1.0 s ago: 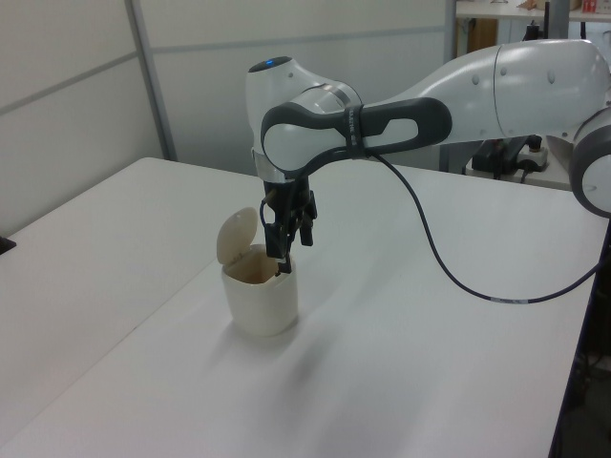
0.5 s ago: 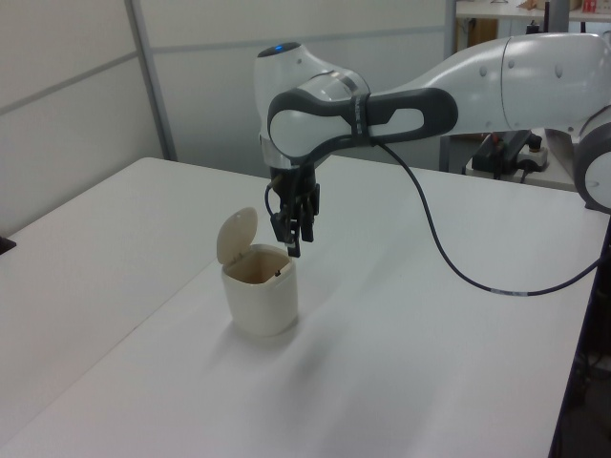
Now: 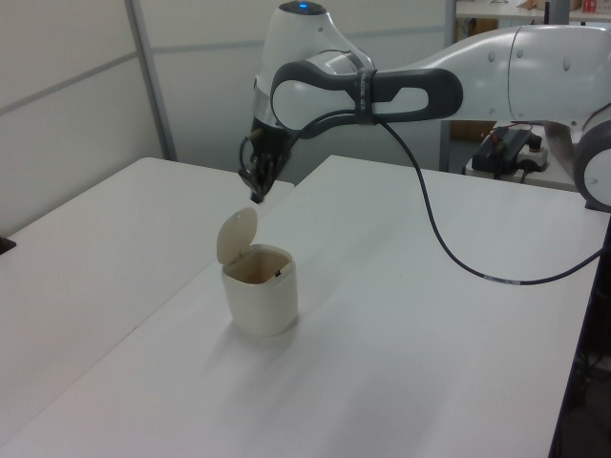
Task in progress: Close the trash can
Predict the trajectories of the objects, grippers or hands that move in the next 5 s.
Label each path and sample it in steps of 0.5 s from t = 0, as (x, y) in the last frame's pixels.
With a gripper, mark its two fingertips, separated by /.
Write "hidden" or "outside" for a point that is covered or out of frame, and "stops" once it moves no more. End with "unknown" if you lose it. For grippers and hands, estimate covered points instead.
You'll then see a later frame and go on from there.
cream trash can lid: (237, 236) (237, 236) (243, 241) (254, 257) (259, 264) stops
gripper: (257, 200)/(257, 200) (231, 202)/(231, 202) (241, 232)/(241, 233) (266, 265)/(266, 266) (267, 265)/(266, 265) (278, 239)/(271, 245) (300, 215)/(280, 234) (305, 221)/(282, 245) stops

